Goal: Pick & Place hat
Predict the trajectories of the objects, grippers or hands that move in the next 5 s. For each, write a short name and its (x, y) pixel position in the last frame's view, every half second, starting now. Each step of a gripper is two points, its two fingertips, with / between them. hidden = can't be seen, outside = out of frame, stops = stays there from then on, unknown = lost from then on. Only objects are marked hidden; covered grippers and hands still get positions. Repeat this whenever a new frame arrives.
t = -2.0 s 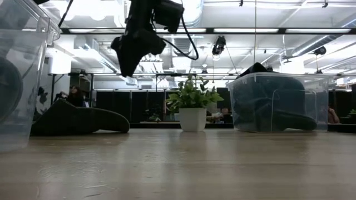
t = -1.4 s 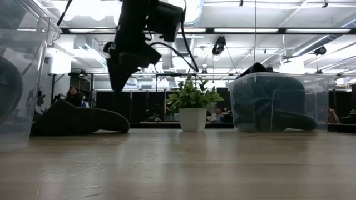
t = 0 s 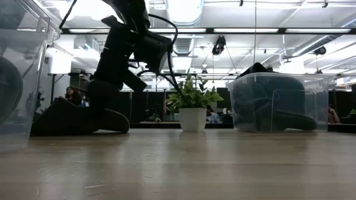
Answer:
dark cap: (78, 119) (85, 97) (114, 41) (131, 13) (136, 10) (140, 7) (141, 3) (129, 1) (118, 1) (111, 1) hidden
robot's left gripper: (99, 114)/(98, 116) (103, 87)/(103, 87) (121, 23)/(121, 23) outside outside outside outside outside outside outside outside

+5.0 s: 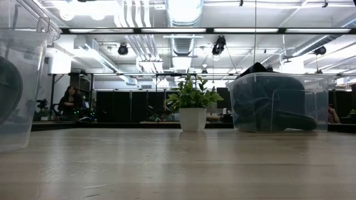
dark cap: hidden hidden hidden (10, 25) (9, 38) (7, 53) (6, 56) stops
robot's right gripper: outside outside outside outside outside outside outside outside outside (193, 6)/(193, 6) (212, 22)/(212, 22)

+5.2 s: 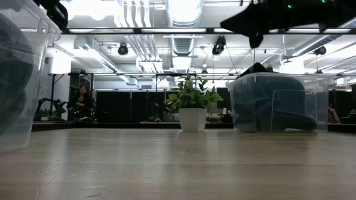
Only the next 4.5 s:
robot's left gripper: outside outside (71, 15)/(71, 15) (77, 32)/(77, 32) (79, 42)/(79, 42) (79, 43)/(79, 43) (79, 44)/(79, 44) (79, 42)/(79, 42) stops
robot's right gripper: (218, 24)/(218, 25) (244, 32)/(244, 32) (262, 34)/(262, 34) (266, 52)/(266, 52) (266, 59)/(266, 59) stops

